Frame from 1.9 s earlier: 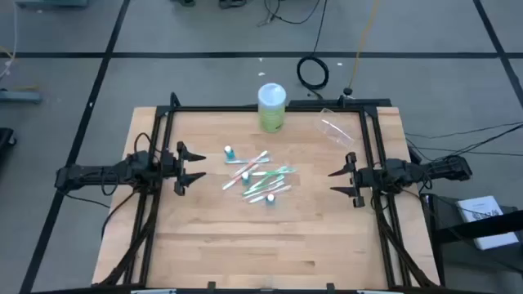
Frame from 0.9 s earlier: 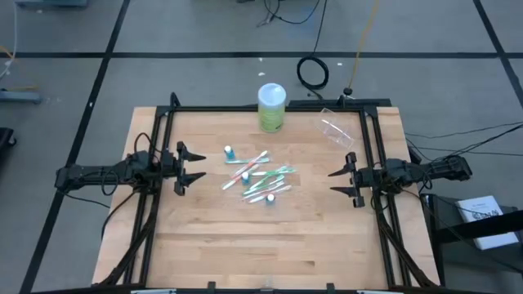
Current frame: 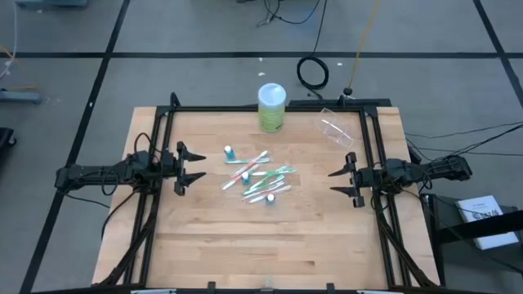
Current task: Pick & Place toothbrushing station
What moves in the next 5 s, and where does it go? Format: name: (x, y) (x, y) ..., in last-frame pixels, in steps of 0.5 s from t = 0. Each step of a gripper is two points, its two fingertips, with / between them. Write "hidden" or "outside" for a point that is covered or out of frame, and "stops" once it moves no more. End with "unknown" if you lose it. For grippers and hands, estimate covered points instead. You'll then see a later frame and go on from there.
robot's left gripper: (207, 158)/(207, 174) (207, 158)/(207, 174) (207, 158)/(207, 174) (206, 157)/(206, 173) (206, 152)/(211, 165) (211, 144)/(217, 157) (222, 143)/(228, 155) (219, 145)/(225, 157) (223, 148)/(228, 160) (229, 148)/(234, 160) (232, 152)/(234, 157)

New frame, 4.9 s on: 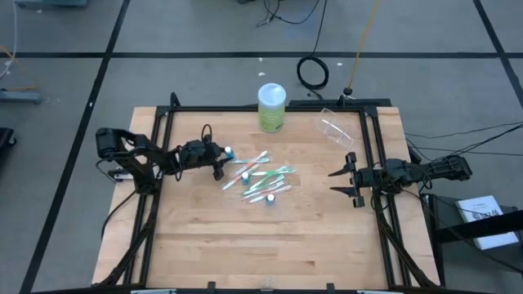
small teal toothpaste tube with white cap: (230, 153) (232, 152) (254, 152) (265, 154) (285, 163) (291, 170) (291, 171) (291, 171) (291, 171) (301, 154) (323, 130)
robot's left gripper: (231, 151)/(234, 158) (236, 150)/(237, 154) (258, 152)/(259, 157) (270, 152)/(271, 158) (289, 162)/(289, 167) (295, 169)/(295, 175) (293, 170)/(293, 175) (293, 170)/(293, 175) (294, 170)/(294, 177) (295, 163)/(295, 182) (291, 149)/(293, 170)
robot's right gripper: (330, 189)/(328, 178) (330, 189)/(328, 178) (330, 187)/(328, 176) (331, 166)/(332, 157) (312, 164)/(315, 155) (288, 169)/(291, 159) (287, 173)/(290, 164) (288, 172)/(290, 166) (289, 171)/(290, 166) (296, 155)/(298, 151) (323, 124)/(326, 121)

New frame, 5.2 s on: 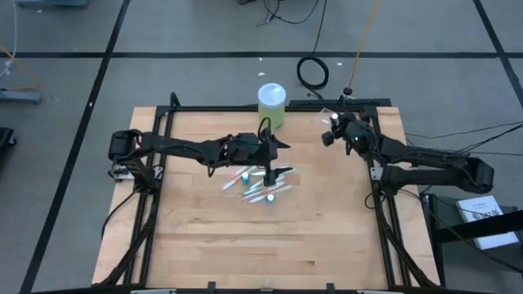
small teal toothpaste tube with white cap: (333, 122) (342, 123) (342, 126) stops
robot's left gripper: (290, 147)/(292, 168) (286, 142)/(289, 161) (286, 140)/(290, 159) (285, 141)/(288, 161) (274, 153)/(274, 173) (239, 172)/(244, 189) (230, 171)/(238, 186) (241, 171)/(248, 187) (246, 171)/(253, 186) (245, 171)/(251, 187) (248, 174)/(253, 187)
robot's right gripper: (332, 117)/(336, 115) (340, 119)/(344, 118) (340, 125)/(345, 124) (338, 125)/(345, 123) (335, 117)/(344, 113) (321, 131)/(326, 121) (320, 134)/(325, 123) (319, 137)/(323, 126) stops

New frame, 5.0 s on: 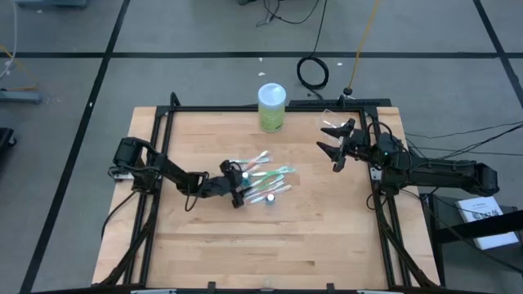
small teal toothpaste tube with white cap: (245, 178) (245, 178) (246, 179) (247, 180) (248, 181) (248, 178) (244, 173) (245, 165) (248, 155) (250, 147) (251, 143)
red and white toothbrush: (242, 177) (244, 179) (245, 180) (247, 180) (248, 181) (253, 181) (260, 177) (259, 174) (257, 173) stops
robot's left gripper: (248, 174)/(253, 187) (248, 175)/(252, 186) (249, 177)/(251, 184) (249, 177)/(251, 183) (254, 180)/(255, 186) (255, 177)/(256, 183) (252, 173)/(254, 179) (253, 173)/(255, 179) (254, 160)/(256, 166) (252, 139)/(254, 144) (249, 133)/(251, 138)
robot's right gripper: (318, 141)/(322, 129) (318, 141)/(322, 129) (317, 142)/(321, 130) (317, 142)/(321, 130) (317, 142)/(321, 130) (317, 142)/(321, 130) (317, 142)/(321, 130) (317, 142)/(321, 130) (317, 142)/(321, 130) (315, 145)/(319, 133) (310, 149)/(313, 137)

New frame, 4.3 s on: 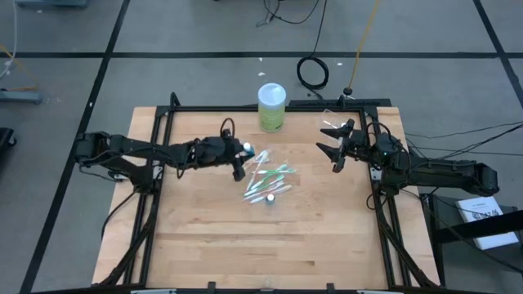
small teal toothpaste tube with white cap: (249, 149) (250, 145) (251, 140) (253, 135) (268, 138) (278, 142) (281, 147) stops
robot's left gripper: (253, 148)/(255, 154) (249, 132)/(252, 138) (253, 137)/(255, 143) (257, 134)/(259, 140) (271, 136)/(273, 142) (283, 140)/(284, 147) (286, 148)/(286, 155) stops
robot's right gripper: (317, 142)/(321, 130) (310, 149)/(313, 137) (314, 135)/(319, 121) (312, 133)/(317, 120) (301, 138)/(305, 127) (297, 149)/(299, 137) (290, 152)/(292, 139) (288, 151)/(290, 138) (281, 154)/(283, 141) stops

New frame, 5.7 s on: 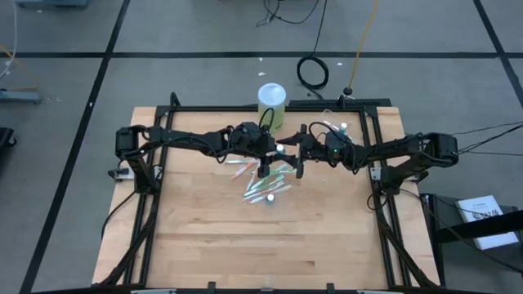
small teal toothpaste tube with white cap: (280, 151) (280, 151) (280, 151) (280, 151) (281, 151) (293, 144) (317, 129) (334, 121) (341, 120) stops
robot's left gripper: (284, 151)/(284, 158) (284, 151)/(284, 158) (284, 152)/(284, 158) (284, 152)/(284, 159) (283, 150)/(284, 163) (276, 137)/(277, 155) (255, 122)/(256, 141) (251, 117)/(253, 135) stops
robot's right gripper: (275, 154)/(277, 142) (275, 152)/(277, 144) (276, 151)/(276, 146) (276, 151)/(277, 146) (276, 151)/(276, 146) (287, 144)/(288, 139) (314, 124)/(318, 121) (331, 115)/(336, 113) (339, 114)/(343, 112) (336, 115)/(341, 113) (333, 116)/(338, 114)

